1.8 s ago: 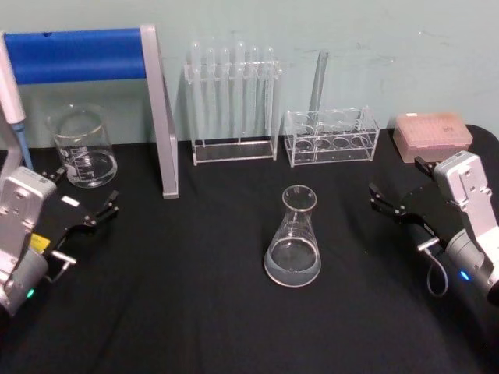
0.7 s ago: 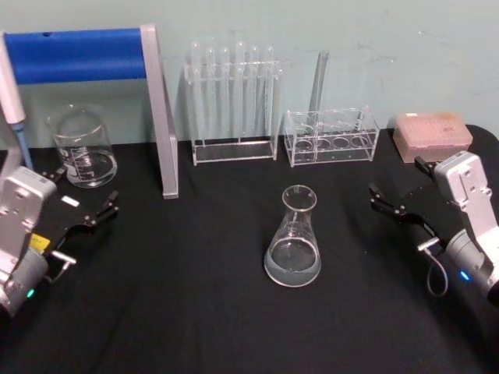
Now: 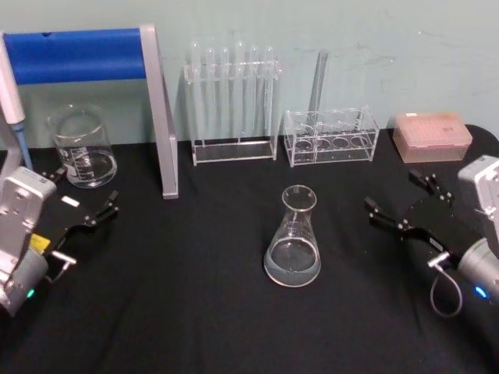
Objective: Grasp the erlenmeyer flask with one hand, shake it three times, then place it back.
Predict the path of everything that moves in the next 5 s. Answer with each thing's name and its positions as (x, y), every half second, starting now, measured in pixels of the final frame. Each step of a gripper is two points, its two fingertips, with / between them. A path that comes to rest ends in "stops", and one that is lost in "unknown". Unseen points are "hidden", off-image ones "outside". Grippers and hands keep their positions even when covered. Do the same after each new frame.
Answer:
glass erlenmeyer flask: (293, 238) (293, 238) (293, 238) (293, 238) (293, 238) (293, 238) (293, 238) (294, 237) (298, 228) (302, 196) (302, 194)
robot's right gripper: (371, 200)/(413, 173) (350, 229)/(389, 200) (318, 240)/(356, 210) (292, 232)/(329, 201) (277, 222)/(315, 193) (274, 218)/(312, 189) (275, 217)/(310, 190) (282, 210)/(302, 195) (289, 198)/(307, 185) (297, 164)/(316, 151) (298, 162)/(317, 149)

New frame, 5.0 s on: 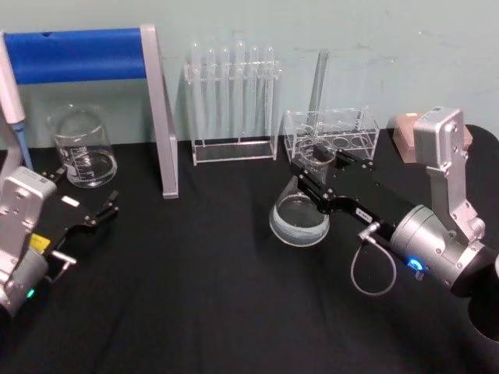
glass erlenmeyer flask: (302, 194) (285, 206) (253, 229) (252, 231) (299, 186) (327, 170) (335, 165) (307, 183) (267, 217) (258, 231) (286, 206)
robot's right gripper: (298, 162)/(317, 149) (275, 177)/(294, 163) (244, 199)/(262, 183) (244, 198)/(262, 182) (294, 155)/(313, 142) (333, 131)/(353, 121) (340, 130)/(361, 120) (298, 152)/(318, 140) (253, 190)/(271, 174) (239, 208)/(257, 190) (264, 184)/(282, 169)

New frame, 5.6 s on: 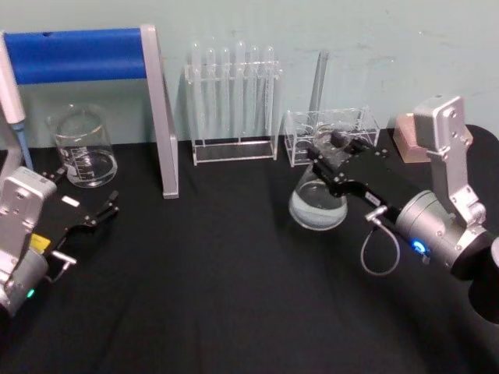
glass erlenmeyer flask: (320, 178) (330, 173) (330, 174) (292, 198) (266, 223) (254, 235) (267, 220) (308, 185) (330, 172) (337, 167) (317, 177)
robot's right gripper: (315, 147)/(335, 136) (342, 134)/(362, 125) (326, 141)/(345, 132) (282, 167)/(301, 154) (254, 194)/(272, 178) (240, 207)/(258, 190) (256, 189)/(274, 173) (301, 155)/(320, 143) (335, 135)/(355, 125) (336, 134)/(356, 125) (308, 146)/(328, 136)

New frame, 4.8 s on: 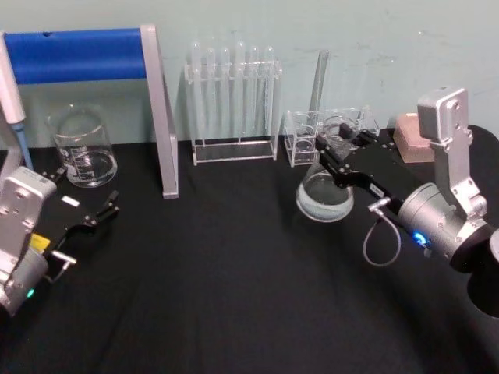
glass erlenmeyer flask: (327, 171) (302, 186) (298, 187) (292, 194) (288, 205) (285, 216) (282, 225) stops
robot's right gripper: (321, 140)/(341, 130) (295, 155)/(315, 143) (292, 156)/(311, 144) (282, 163)/(301, 151) (278, 176)/(297, 163) (274, 187)/(293, 175) (271, 197)/(289, 185) (271, 200)/(288, 188) (267, 204)/(291, 188) (261, 209)/(300, 182) (270, 216)/(309, 188)

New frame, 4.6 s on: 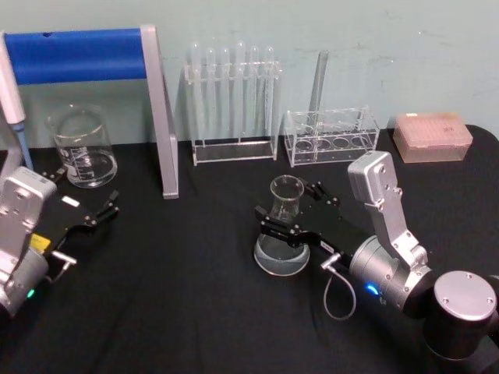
robot's right gripper: (261, 209)/(300, 182) (275, 220)/(313, 192) (301, 243)/(337, 211) (339, 202)/(380, 179) (358, 173)/(404, 157) (359, 178)/(404, 162) stops

